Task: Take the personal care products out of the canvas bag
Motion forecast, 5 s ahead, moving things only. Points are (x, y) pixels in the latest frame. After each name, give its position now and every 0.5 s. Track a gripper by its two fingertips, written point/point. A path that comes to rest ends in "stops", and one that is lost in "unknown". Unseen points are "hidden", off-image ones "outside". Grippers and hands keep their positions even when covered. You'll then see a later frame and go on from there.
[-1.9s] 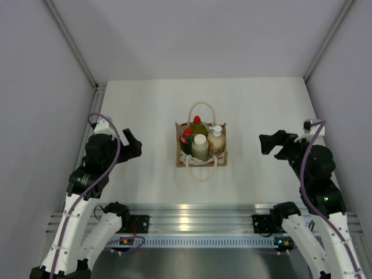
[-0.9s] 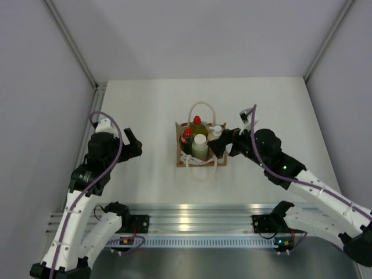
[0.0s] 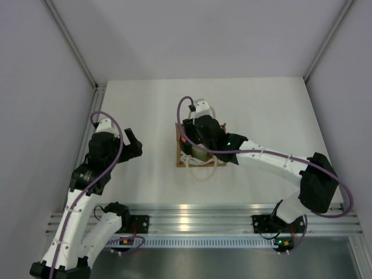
dark green bottle with red cap: (186, 142) (186, 142) (186, 142) (186, 142) (186, 142) (188, 136) (191, 128) (208, 116) (262, 109) (259, 119) (252, 114)
robot's right gripper: (184, 133)/(195, 129) (182, 129)/(191, 126) (182, 130)/(188, 128) (182, 130)/(188, 129) (182, 130)/(187, 128) (178, 122)/(183, 119) (178, 108)/(184, 105) (199, 90)/(206, 87) (267, 76)/(274, 76) (260, 97)/(266, 97) (250, 94)/(262, 93)

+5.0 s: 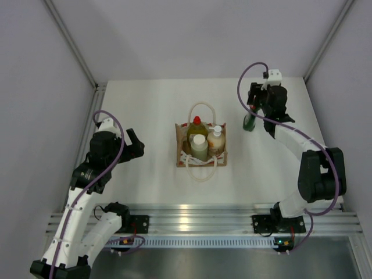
yellow bottle with red cap: (197, 133) (197, 133) (197, 133) (197, 133) (197, 133) (197, 133) (197, 134) (195, 134) (195, 126) (213, 116) (237, 110)
robot's left gripper: (123, 150)/(143, 145) (132, 150)/(151, 145) (160, 146)/(179, 144) (163, 148)/(183, 146) (163, 149)/(183, 147) (162, 148)/(182, 146) (161, 147)/(181, 145) (160, 147)/(180, 144) (160, 147)/(180, 144) stops
robot's right gripper: (249, 92)/(263, 92) (245, 85)/(264, 83) (195, 115)/(209, 106) (191, 120)/(203, 114) (189, 119)/(197, 114) (189, 119)/(195, 116) (189, 119)/(194, 116) (186, 124)/(191, 120) (186, 116)/(191, 112) (193, 93)/(198, 89) (239, 81)/(247, 79)

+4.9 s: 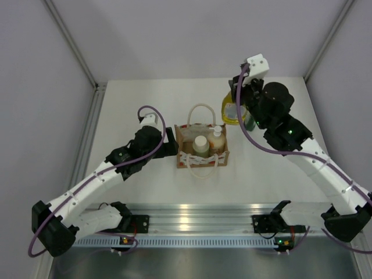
yellow bottle with red cap: (233, 107) (260, 131) (257, 136) stops
robot's left gripper: (157, 148)/(177, 145) (158, 147)/(178, 145) (159, 148)/(179, 146) (161, 143)/(181, 143) (180, 121)/(202, 126) (188, 142)/(208, 151) (187, 144)/(207, 151) (190, 145)/(209, 151) (193, 146)/(208, 151) (191, 146)/(207, 150) (188, 139)/(205, 142)
robot's right gripper: (231, 80)/(238, 77) (263, 112)/(270, 111) (260, 119)/(266, 119) (253, 113)/(274, 113) (261, 111)/(286, 112) (257, 132)/(279, 130) (254, 135)/(275, 133) stops

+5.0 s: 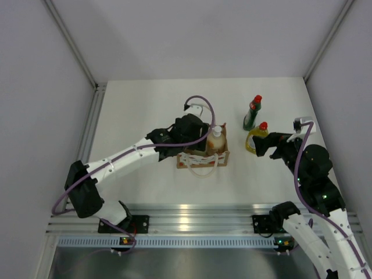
pale green bottle with white cap: (198, 143) (185, 129) (142, 112) (138, 131) (136, 139) stops
robot's left gripper: (188, 138)/(204, 142) (174, 124)/(192, 126) (132, 110)/(149, 103) (126, 131)/(141, 123) (125, 138)/(139, 130) (125, 142)/(140, 133) (130, 136)/(148, 125) (150, 139)/(171, 132) (166, 148)/(187, 147) stops
robot's right gripper: (255, 136)/(276, 133) (254, 136)/(276, 133) (252, 136)/(273, 133) (250, 139)/(270, 134) (249, 140)/(268, 135) (250, 140)/(269, 135) (236, 136)/(255, 132) (214, 137)/(230, 127) (209, 130)/(220, 122) (206, 133)/(215, 126) (208, 131)/(212, 127)

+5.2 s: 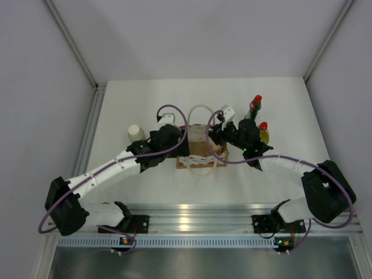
cream pump bottle: (217, 144) (213, 143) (217, 136) (235, 130) (248, 154) (249, 161) stops
robot's left gripper: (167, 149)/(188, 148) (167, 149)/(188, 148) (167, 148)/(187, 147) (167, 149)/(188, 147) (166, 146)/(187, 144) (159, 141)/(180, 139) (144, 141)/(167, 139) (113, 140)/(136, 132) (91, 153)/(115, 143) (87, 159)/(112, 152) (88, 159)/(113, 152)
robot's right gripper: (206, 132)/(210, 128) (205, 132)/(209, 128) (209, 119)/(213, 115) (237, 105)/(243, 101) (247, 135)/(253, 133) (248, 144)/(254, 142) (244, 139)/(263, 135) (267, 127)/(293, 126) (285, 142)/(313, 142) (288, 148)/(317, 148) (290, 149)/(319, 149)

